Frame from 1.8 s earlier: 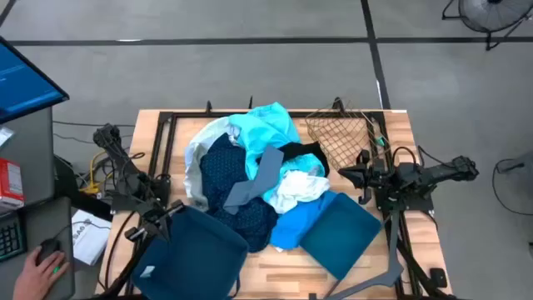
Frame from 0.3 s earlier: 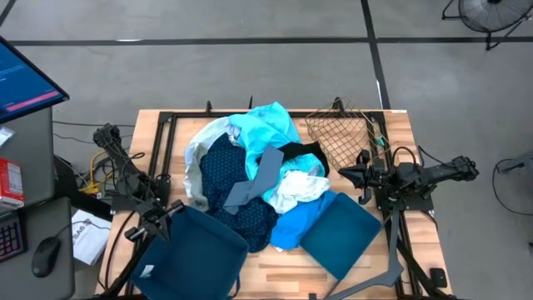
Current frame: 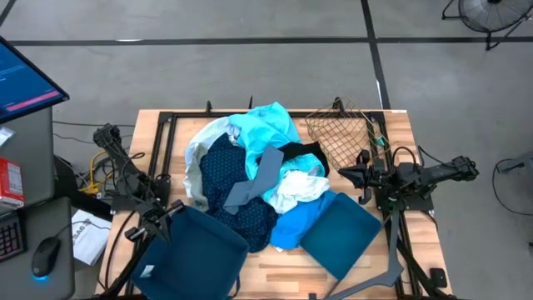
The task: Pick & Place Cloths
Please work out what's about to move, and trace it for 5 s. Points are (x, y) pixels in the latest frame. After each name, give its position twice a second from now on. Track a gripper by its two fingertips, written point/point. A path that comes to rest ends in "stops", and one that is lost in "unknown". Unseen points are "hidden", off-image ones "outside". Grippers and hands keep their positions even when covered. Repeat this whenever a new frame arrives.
robot's left gripper: (171, 243)/(170, 243) (174, 236)/(173, 236) (178, 215)/(178, 215) (184, 175)/(184, 175) (177, 156)/(177, 157) (186, 159)/(186, 159) (194, 152)/(197, 155) (203, 147)/(215, 157) (241, 168)/(239, 181) (232, 158)/(238, 171) (232, 161)/(239, 173)

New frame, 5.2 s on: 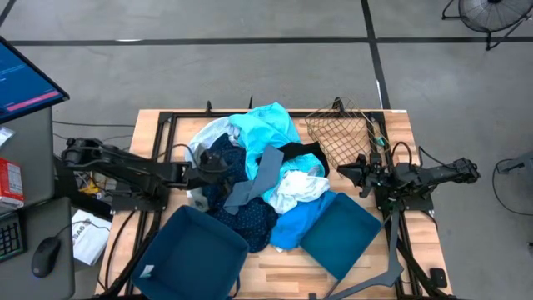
navy dotted cloth: (236, 195) (236, 194) (239, 189) (238, 166) (231, 131) (231, 119) (234, 121) (235, 126) (238, 130) (257, 133) (261, 155)
blue-grey sock: (257, 181) (257, 181) (261, 177) (270, 182) (272, 182) (266, 183) stops
robot's left gripper: (230, 163)/(237, 175) (234, 179)/(234, 180) (239, 152)/(239, 152) (229, 111)/(229, 111) (224, 73)/(224, 73) (230, 64)/(230, 64) (233, 66)/(233, 67) (238, 87)/(238, 87) (229, 120)/(229, 120) (253, 127)/(253, 127) (252, 141)/(255, 150)
robot's right gripper: (337, 168)/(337, 166) (337, 166)/(337, 164) (337, 166)/(337, 164) (338, 165)/(338, 163) (340, 153)/(341, 149) (299, 154)/(308, 135) (245, 158)/(253, 135) (225, 140)/(233, 122) (250, 90)/(250, 89) (273, 85)/(273, 85) (254, 148)/(254, 148)

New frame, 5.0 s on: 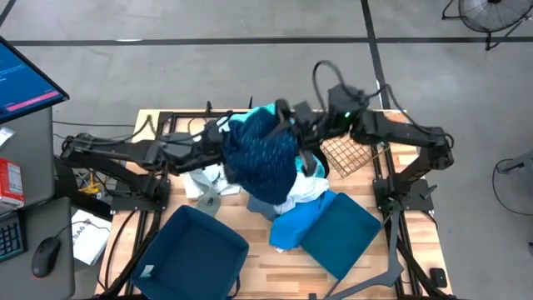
navy dotted cloth: (261, 155) (238, 190) (216, 226) (204, 249) (208, 256) (205, 255) stops
robot's left gripper: (252, 141)/(255, 150) (220, 182)/(217, 187) (198, 222)/(198, 222) (185, 252)/(185, 252) (191, 262)/(191, 262) (189, 257)/(189, 257) (179, 260)/(179, 260) (179, 256)/(179, 256) (183, 260)/(183, 260) (177, 262)/(182, 270) (220, 194)/(224, 203)
robot's right gripper: (254, 148)/(254, 148) (222, 182)/(222, 182) (196, 224)/(196, 224) (193, 239)/(193, 239) (196, 241)/(196, 241) (207, 238)/(202, 227) (232, 242)/(221, 222) (252, 232)/(241, 211) (285, 209)/(274, 185) (319, 196)/(307, 169) (324, 197)/(312, 171)

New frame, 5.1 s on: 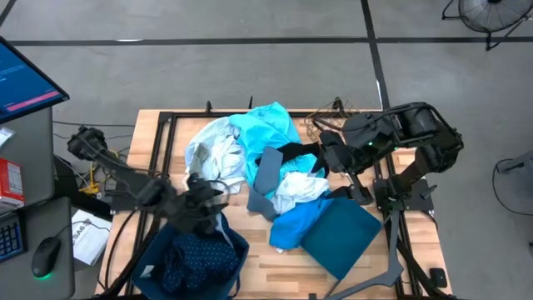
robot's left gripper: (224, 192)/(229, 202) (225, 215)/(227, 224) (217, 231)/(218, 236) (213, 246)/(214, 250) (209, 251)/(210, 255) (205, 236)/(206, 240) (209, 177)/(210, 181) (206, 172)/(211, 178) (212, 182)/(213, 192) stops
robot's right gripper: (322, 198)/(311, 172) (326, 206)/(314, 181) (328, 210)/(315, 184) (329, 210)/(316, 184) (328, 207)/(317, 182) (350, 196)/(338, 170) (381, 166)/(372, 140) (398, 135)/(399, 122) (377, 154)/(377, 141) (373, 157)/(373, 144) (373, 156)/(373, 144)

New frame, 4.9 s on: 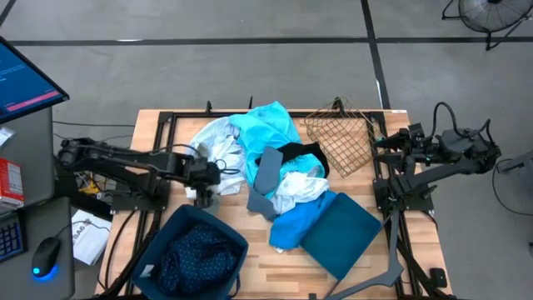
light grey sock: (203, 182) (204, 182) (211, 182) (229, 178) (248, 168) (260, 169) (263, 174) (262, 179) (275, 186) (303, 200) (332, 213)
robot's left gripper: (212, 184)/(212, 194) (210, 190)/(210, 192) (214, 188)/(214, 188) (231, 174)/(231, 174) (242, 157)/(242, 157) (255, 161)/(255, 161) (262, 165)/(262, 165) (263, 169)/(263, 169) (264, 165)/(264, 167) (259, 156)/(258, 163) (259, 165)/(259, 166)
robot's right gripper: (373, 156)/(373, 144) (373, 156)/(373, 144) (373, 155)/(373, 143) (361, 159)/(362, 145) (323, 167)/(327, 146) (291, 166)/(294, 145) (272, 174)/(273, 154) (264, 174)/(264, 168) (279, 163)/(279, 162) (321, 171)/(321, 170) (341, 208)/(342, 208)

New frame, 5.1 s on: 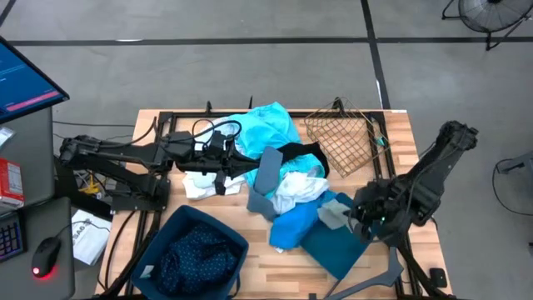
light grey sock: (337, 216) (339, 219) (340, 222) (339, 231) (339, 236) stops
robot's left gripper: (260, 165)/(259, 166) (260, 164)/(260, 167) (257, 167)/(258, 171) (258, 156)/(260, 163) (252, 128)/(257, 133) (265, 135)/(271, 142) (252, 122)/(260, 132) (248, 122)/(256, 130) (249, 128)/(257, 136) (249, 139)/(252, 142) (254, 138)/(254, 138)
robot's right gripper: (344, 213)/(344, 213) (350, 231)/(351, 230) (342, 230)/(345, 223) (335, 228)/(337, 215) (333, 222)/(336, 209) stops

